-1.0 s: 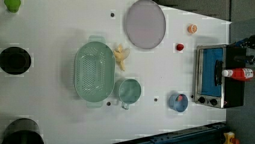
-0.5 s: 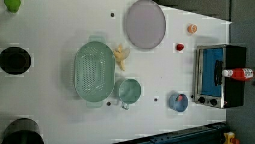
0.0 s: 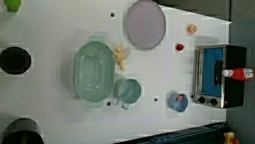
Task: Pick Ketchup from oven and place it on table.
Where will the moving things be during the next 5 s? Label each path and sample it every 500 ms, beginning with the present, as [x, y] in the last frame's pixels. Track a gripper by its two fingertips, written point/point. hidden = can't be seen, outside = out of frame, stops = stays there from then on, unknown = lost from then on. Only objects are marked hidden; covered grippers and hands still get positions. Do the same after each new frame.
red ketchup bottle: [240, 74] [240, 74] [240, 74] [240, 74] [240, 74] [242, 74] [249, 72] hidden [254, 74] [217, 63] [183, 76]
black robot gripper: outside outside outside [253, 64]/[253, 84] [248, 65]/[248, 82] [244, 66]/[243, 81] outside outside outside [209, 53]/[226, 68] [176, 69]/[191, 79]

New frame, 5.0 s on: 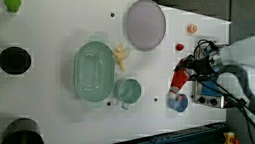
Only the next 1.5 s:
red ketchup bottle: [180, 77] [176, 76] [167, 81] [167, 81]
black robot gripper: [174, 70]/[188, 80] [172, 68]/[183, 80] [163, 74]/[173, 86] [194, 50]/[205, 66]

